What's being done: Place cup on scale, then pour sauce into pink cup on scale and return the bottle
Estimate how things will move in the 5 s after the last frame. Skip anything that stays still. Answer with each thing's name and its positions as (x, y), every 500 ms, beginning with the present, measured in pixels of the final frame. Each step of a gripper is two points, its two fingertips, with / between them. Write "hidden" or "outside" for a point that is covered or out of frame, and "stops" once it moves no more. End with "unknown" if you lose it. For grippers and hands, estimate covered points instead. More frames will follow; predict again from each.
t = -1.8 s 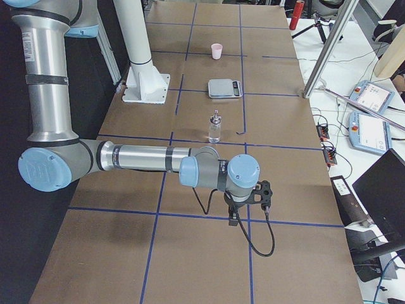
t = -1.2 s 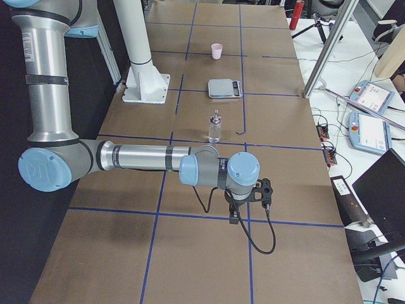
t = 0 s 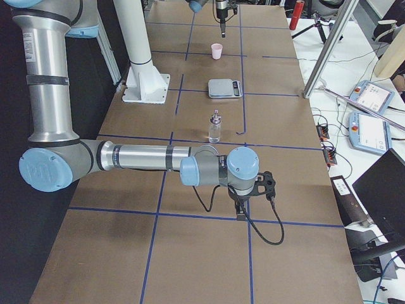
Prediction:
pink cup: (216, 51) (216, 51) (216, 51) (216, 51) (220, 56) (224, 64) (228, 70) (226, 74) (223, 78) stops
robot's left gripper: (225, 32)/(225, 38) (220, 40)/(221, 46) (219, 43)/(219, 49) (218, 46)/(218, 51) (219, 46)/(219, 46) (228, 46)/(228, 46) (226, 68)/(226, 68) (221, 76)/(221, 76) (219, 71)/(222, 75) (225, 51)/(230, 57) (234, 33)/(239, 39)
robot's right gripper: (237, 191)/(240, 214) (236, 192)/(239, 215) (233, 195)/(235, 218) (234, 194)/(237, 217) (235, 192)/(238, 215) (235, 192)/(238, 215) (236, 191)/(238, 214) (236, 190)/(239, 213) (237, 188)/(240, 211) (237, 155)/(238, 176) (216, 107)/(213, 124)

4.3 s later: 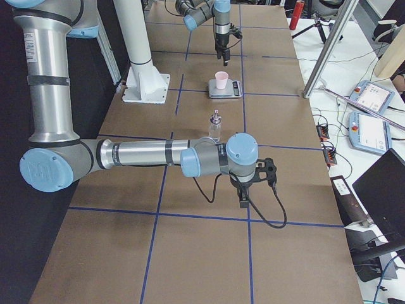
clear glass sauce bottle: (215, 129) (215, 129) (215, 129) (215, 129) (215, 129) (215, 129) (215, 129) (217, 126) (220, 121) (223, 115) (225, 103)
robot's left gripper: (222, 57)/(227, 64) (231, 40)/(236, 46) (240, 23)/(242, 29) (244, 12)/(244, 19) (244, 7)/(240, 15) (245, 6)/(241, 14) (245, 6)/(241, 14) (245, 6)/(242, 14) (245, 5)/(242, 13) (246, 3)/(243, 11) outside/(242, 6)
robot's right gripper: (240, 174)/(243, 196) (224, 122)/(223, 140) (207, 101)/(203, 115) (201, 109)/(199, 123) (208, 120)/(207, 133) (211, 124)/(210, 136) (214, 126)/(214, 138) (221, 124)/(221, 136) (224, 123)/(225, 131) (228, 111)/(231, 118) (233, 100)/(238, 104)

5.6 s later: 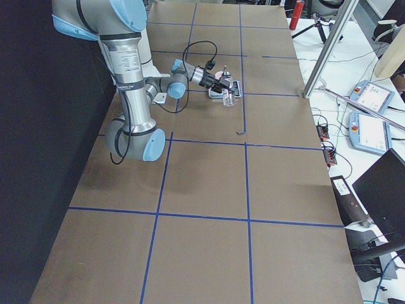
clear glass sauce bottle: (228, 89) (226, 89) (227, 85) (228, 82) (229, 84) (229, 85) (229, 85) (227, 84) (225, 95) (224, 108) (225, 121)
robot's right gripper: (232, 94)/(236, 91) (228, 92)/(232, 84) (229, 88)/(232, 77) (234, 85)/(237, 74) (235, 84)/(238, 73) (234, 88)/(237, 78) (233, 88)/(236, 82) (231, 85)/(234, 87) (229, 93)/(230, 99) (230, 107)/(229, 116) (231, 120)/(229, 129)

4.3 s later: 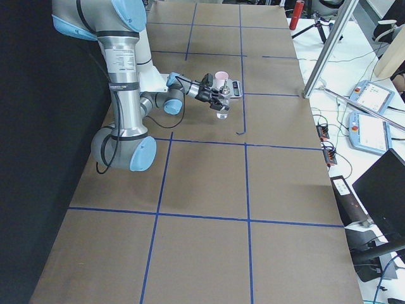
clear glass sauce bottle: (223, 103) (225, 116) (225, 124) (225, 128) (225, 133) stops
robot's right gripper: (229, 104)/(229, 111) (231, 115)/(229, 124) (231, 127)/(229, 136) (232, 130)/(229, 139) (231, 133)/(228, 142) (229, 129)/(225, 140) (221, 130)/(217, 142) (207, 121)/(204, 134) (199, 109)/(195, 122) (217, 125)/(219, 141) (227, 166)/(232, 186)

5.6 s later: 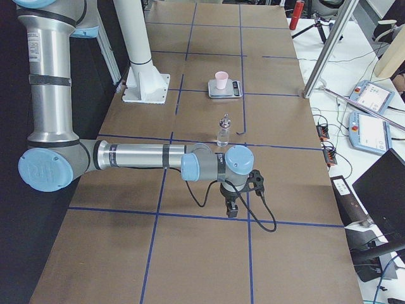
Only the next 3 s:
robot's left gripper: outside/(237, 3) outside stops

